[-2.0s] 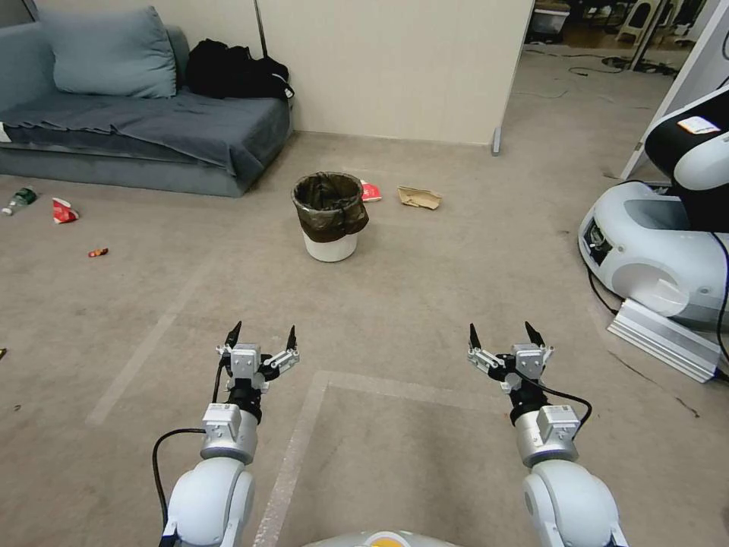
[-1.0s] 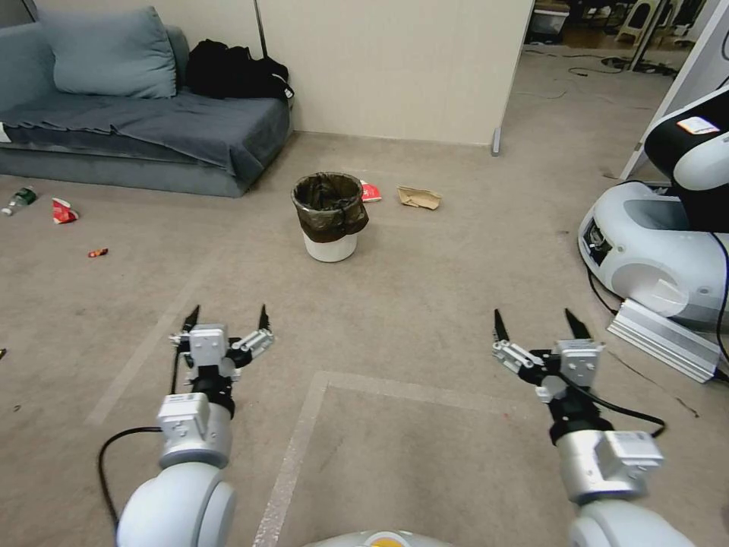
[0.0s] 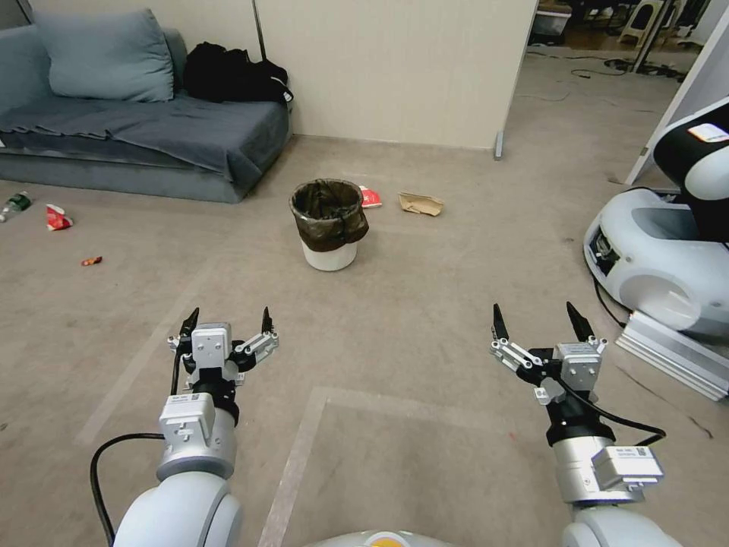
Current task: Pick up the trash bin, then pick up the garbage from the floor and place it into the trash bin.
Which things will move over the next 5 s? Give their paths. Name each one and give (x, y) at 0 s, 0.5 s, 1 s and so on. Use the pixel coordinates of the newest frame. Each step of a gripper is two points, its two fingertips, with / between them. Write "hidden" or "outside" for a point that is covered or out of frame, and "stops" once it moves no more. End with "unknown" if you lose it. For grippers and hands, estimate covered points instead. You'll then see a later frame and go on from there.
white trash bin with black liner: (328, 224) (322, 255) (317, 286) (311, 320) (309, 342) (309, 340) (309, 340) (309, 340) (309, 340) (310, 341) (317, 344)
crumpled brown paper bag: (421, 204) (425, 227) (428, 250) (433, 273) (436, 287) stops
red and white wrapper: (366, 197) (364, 219) (362, 240) (361, 262) (360, 276) stops
robot's left gripper: (197, 311)/(264, 308) (197, 312)/(264, 309) (198, 312)/(265, 309) (196, 313)/(263, 309) (194, 313)/(262, 310) (194, 304)/(261, 299) (213, 297)/(266, 288) (219, 309)/(267, 297) (227, 331)/(271, 320) (251, 342)/(277, 333) (266, 346)/(269, 345)
robot's right gripper: (567, 305)/(497, 307) (567, 305)/(497, 307) (567, 305)/(497, 307) (565, 305)/(495, 308) (563, 303)/(492, 307) (563, 303)/(492, 307) (562, 302)/(492, 307) (554, 305)/(486, 311) (550, 306)/(482, 313) stops

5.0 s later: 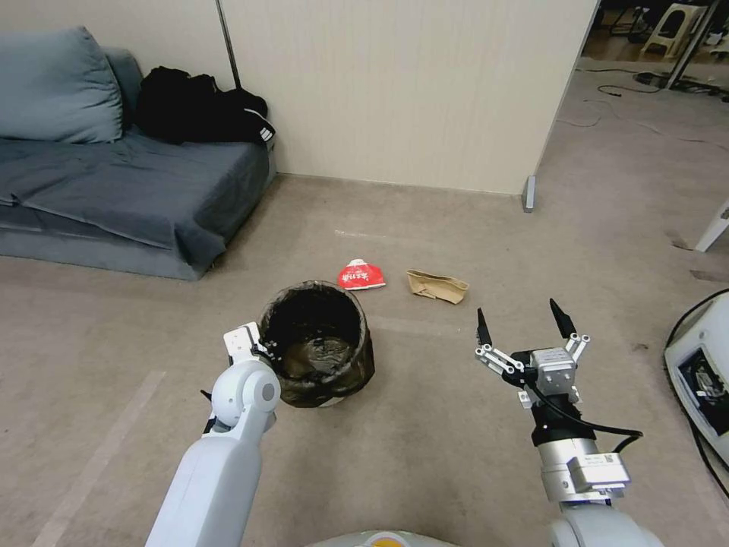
white trash bin with black liner: (317, 344) (314, 343) (304, 324) (272, 348) (268, 360) (272, 367) (272, 366) (272, 364) (277, 360) stops
crumpled brown paper bag: (436, 286) (436, 286) (436, 286) (436, 286) (436, 286) (437, 299) (444, 329) stops
red and white wrapper: (359, 275) (359, 275) (359, 275) (359, 275) (359, 275) (358, 287) (358, 316) stops
robot's left gripper: (266, 346)/(269, 345) (263, 350)/(266, 349) (246, 323)/(247, 323) (199, 348)/(199, 348) (195, 359)/(195, 359) (201, 366)/(201, 366) (201, 366)/(201, 365) (201, 364)/(201, 364) (207, 360)/(208, 360) stops
robot's right gripper: (548, 306)/(480, 314) (553, 296)/(482, 308) (573, 279)/(497, 290) (571, 281)/(499, 284) (562, 287)/(493, 289) (558, 287)/(489, 290) (557, 286)/(488, 290) (551, 273)/(483, 279) (515, 263)/(463, 280) (469, 285)/(435, 312) (442, 309)/(418, 339)

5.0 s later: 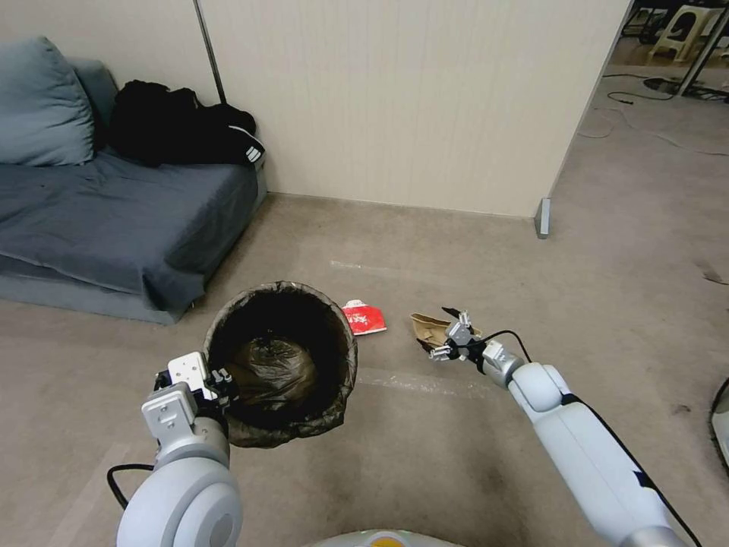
white trash bin with black liner: (280, 364) (276, 369) (272, 375) (270, 378) (271, 377) (273, 376) (277, 374) (285, 376) (290, 377) (296, 377) (297, 376)
crumpled brown paper bag: (445, 334) (445, 334) (446, 333) (448, 332) (445, 332) (443, 330) (444, 309) (424, 277) (359, 304) (294, 332) (270, 350)
robot's left gripper: (210, 362)/(211, 362) (206, 368)/(206, 368) (200, 374)/(200, 374) (198, 376)/(199, 376) (199, 376)/(200, 376) (201, 373)/(201, 373) (206, 372)/(207, 372) (221, 372)/(222, 372) (227, 370)/(228, 370) stops
robot's right gripper: (442, 309)/(418, 339) (444, 301)/(423, 328) (456, 313)/(432, 336) (469, 339)/(446, 356) (460, 346)/(451, 352) (457, 346)/(457, 346) (459, 320)/(459, 320) (427, 263)/(427, 263) (337, 315)/(336, 315) (290, 354)/(290, 355) (289, 352)/(283, 357)

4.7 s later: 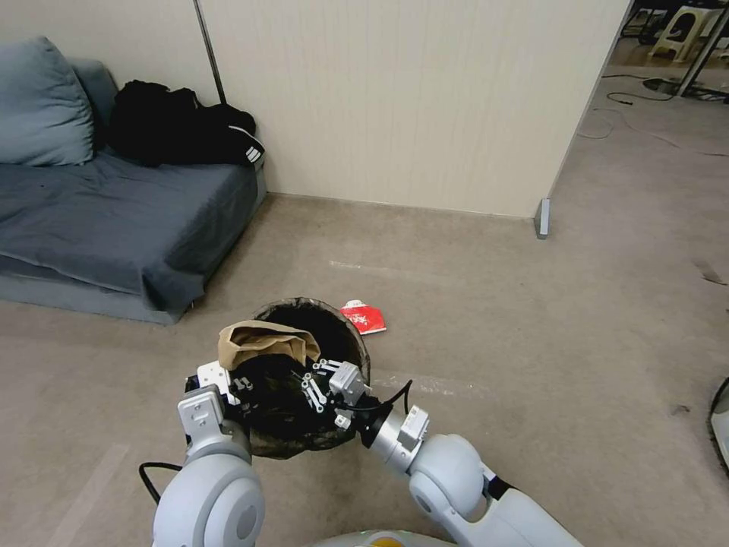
white trash bin with black liner: (298, 377) (296, 376) (293, 374) (288, 372) (279, 368) (275, 366) (279, 366) stops
crumpled brown paper bag: (268, 343) (272, 355) (276, 367) (276, 376) (261, 371) (257, 368) (261, 368) stops
red and white wrapper: (359, 319) (359, 319) (359, 319) (359, 319) (359, 319) (359, 319) (365, 319) (377, 319) (379, 321) (380, 334) (382, 350)
robot's left gripper: (231, 372)/(232, 372) (230, 370)/(230, 370) (229, 367)/(229, 367) (225, 367)/(225, 367) (210, 359)/(210, 359) (207, 357)/(208, 357) (213, 357)/(213, 357) stops
robot's right gripper: (283, 354)/(283, 355) (293, 350)/(278, 365) (312, 342)/(272, 383) (343, 289)/(291, 332) (476, 304)/(414, 313) (473, 329)/(413, 337) (474, 323)/(414, 331) (479, 315)/(419, 322) (477, 315)/(418, 323) (475, 316)/(416, 324) (469, 309)/(410, 320)

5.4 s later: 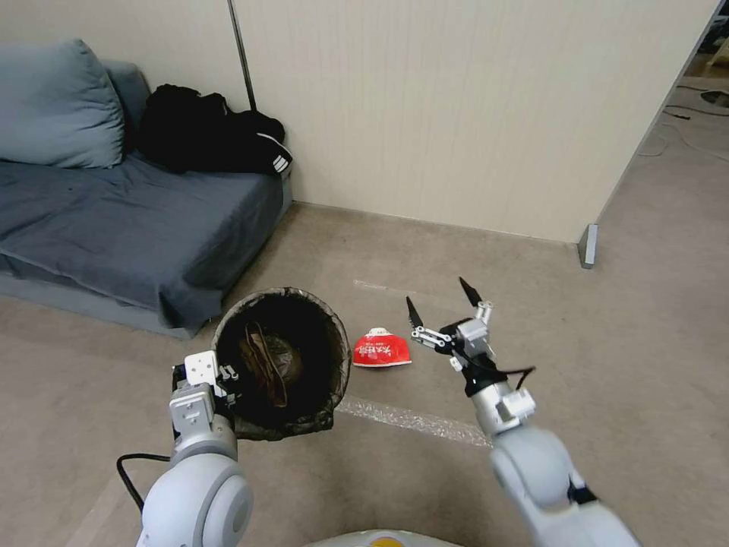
white trash bin with black liner: (280, 364) (277, 366) (277, 367) (278, 369) (276, 373) (274, 377) (272, 380) (271, 382) (272, 382) (275, 380) (280, 377)
crumpled brown paper bag: (263, 365) (261, 367) (260, 369) (259, 371) (257, 375) (255, 378) (253, 381) (252, 382) (252, 382) (255, 381) (261, 378)
robot's left gripper: (214, 355)/(214, 355) (210, 358)/(211, 358) (210, 360)/(211, 360) (211, 361)/(211, 360) (209, 366)/(209, 366) (206, 369)/(207, 369) (202, 372)/(203, 372) (202, 374)/(202, 374) (203, 374)/(203, 374) (205, 373)/(205, 373) (216, 370)/(217, 370)
robot's right gripper: (458, 280)/(408, 300) (414, 295)/(384, 326) (406, 325)/(378, 349) (413, 337)/(384, 356) (420, 345)/(390, 357) (415, 338)/(384, 346) (405, 352)/(375, 357) (410, 352)/(380, 355) (390, 354)/(373, 356) (385, 356)/(384, 356) (386, 358)/(386, 358)

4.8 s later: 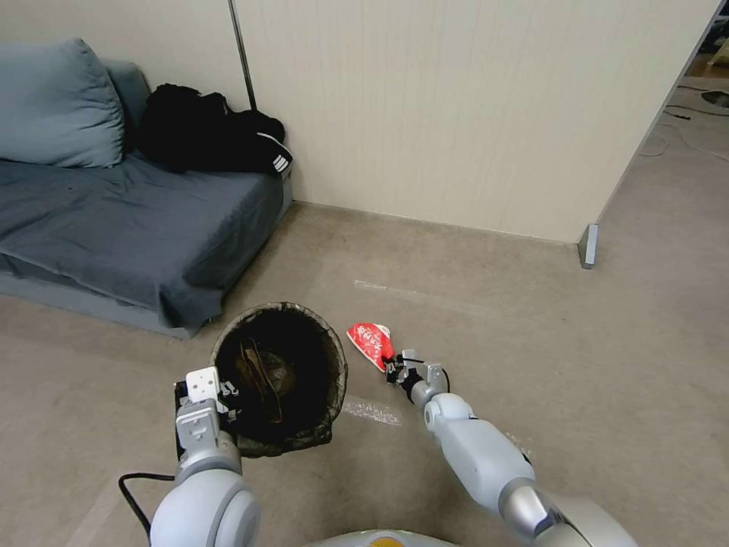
white trash bin with black liner: (278, 378) (284, 375) (284, 375) (289, 376) (290, 376) (289, 370) (289, 368) (289, 368) (286, 369) stops
crumpled brown paper bag: (259, 379) (264, 376) (265, 377) (271, 378) (272, 378) (271, 373) (271, 370) (271, 369) (268, 370) stops
red and white wrapper: (372, 344) (385, 342) (386, 284) (329, 244) (301, 312) (296, 344) (298, 382) (284, 392) (280, 393) stops
robot's left gripper: (212, 371)/(212, 371) (218, 367)/(218, 367) (219, 367)/(219, 366) (225, 367)/(225, 367) (226, 366)/(226, 366) (224, 363)/(225, 363) (224, 360)/(224, 360) (224, 359)/(225, 359) (225, 360)/(225, 360) (219, 360)/(220, 360) (218, 359)/(218, 359)
robot's right gripper: (383, 359)/(383, 359) (394, 356)/(394, 356) (392, 295)/(392, 295) (342, 282)/(342, 282) (319, 341)/(319, 341) (314, 370)/(314, 370) (314, 380)/(303, 392) (326, 373)/(293, 408) (342, 296)/(289, 344) (457, 269)/(394, 294) (473, 309)/(416, 321)

